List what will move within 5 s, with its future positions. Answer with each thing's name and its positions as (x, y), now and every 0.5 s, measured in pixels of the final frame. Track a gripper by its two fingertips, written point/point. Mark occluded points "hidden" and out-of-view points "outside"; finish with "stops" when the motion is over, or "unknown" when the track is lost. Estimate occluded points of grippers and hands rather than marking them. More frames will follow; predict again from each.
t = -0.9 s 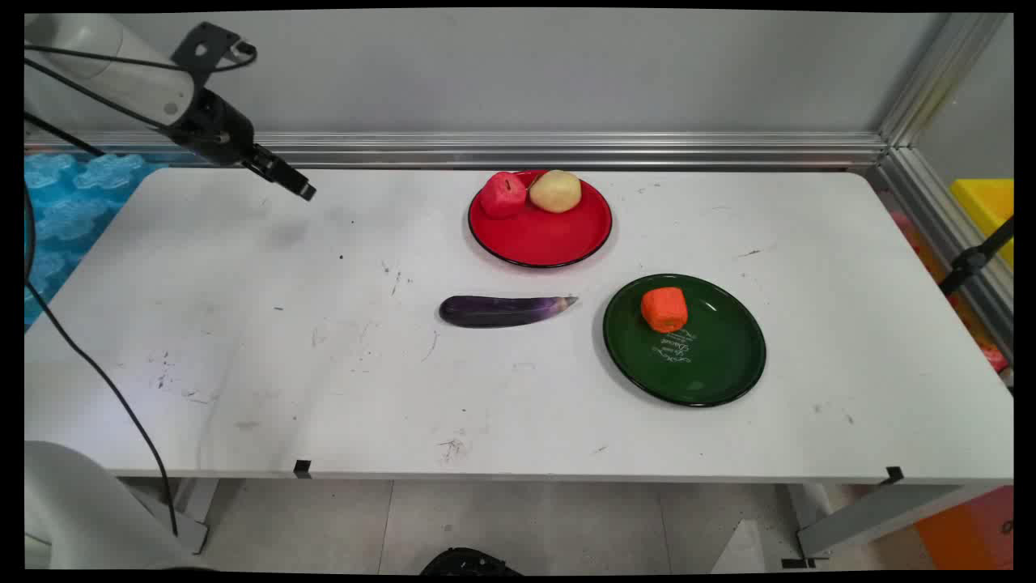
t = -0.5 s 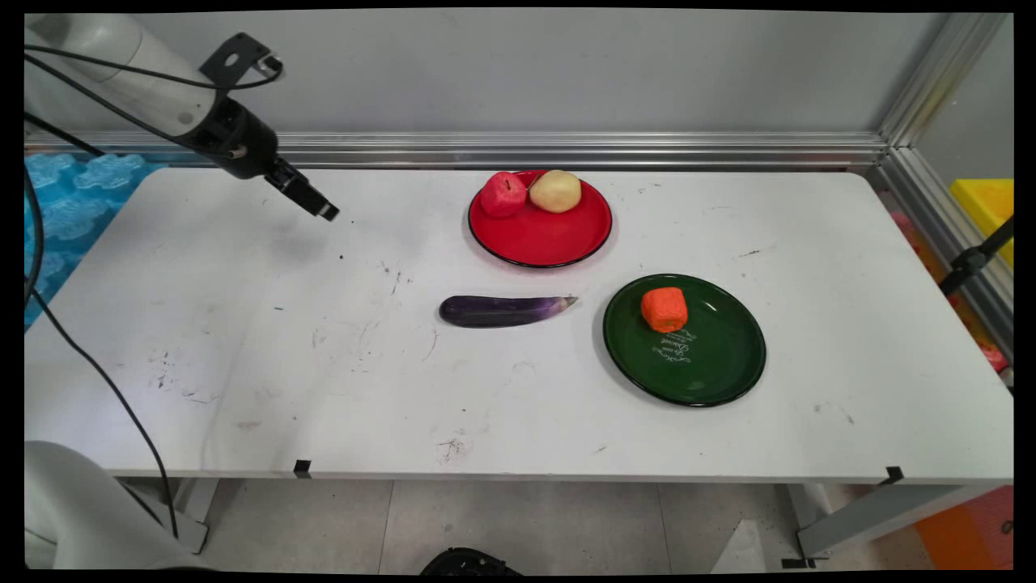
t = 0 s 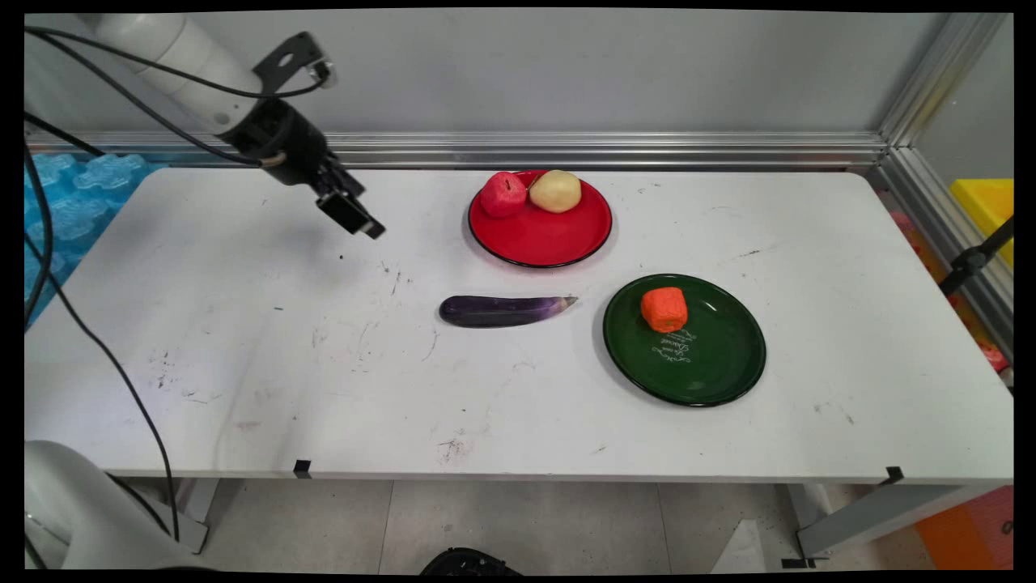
orange carrot piece: (664, 309) (664, 309) (664, 309) (664, 309) (664, 309) (664, 309) (664, 309) (664, 309) (666, 310) (667, 303) (657, 282)
robot gripper: (377, 233)/(361, 189) (436, 248)/(429, 197) (496, 252)/(491, 197) (556, 254)/(553, 196) (614, 271)/(614, 210) (643, 299)/(643, 239) (656, 325)/(656, 270) (663, 339)/(663, 284) (669, 340)/(667, 295) (672, 328)/(667, 292) (662, 308)/(657, 270)

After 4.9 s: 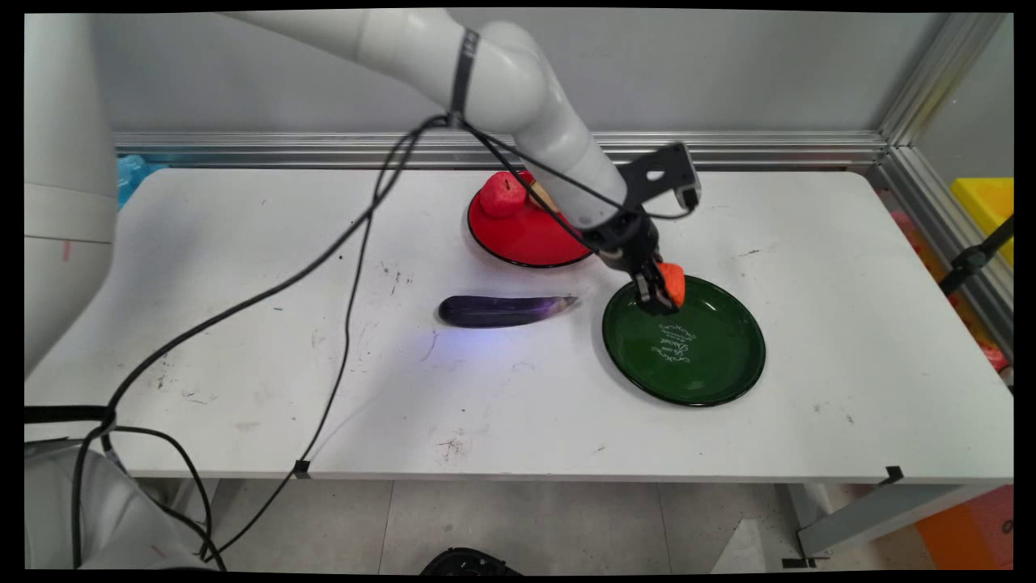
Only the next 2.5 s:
orange carrot piece: (662, 285) (624, 263) (555, 290) (544, 314) (532, 337) (523, 356)
robot gripper: (667, 311)/(662, 274) (627, 290)/(623, 253) (557, 321)/(554, 279) (545, 343)/(542, 301) (533, 366)/(530, 324) (523, 384)/(521, 342)

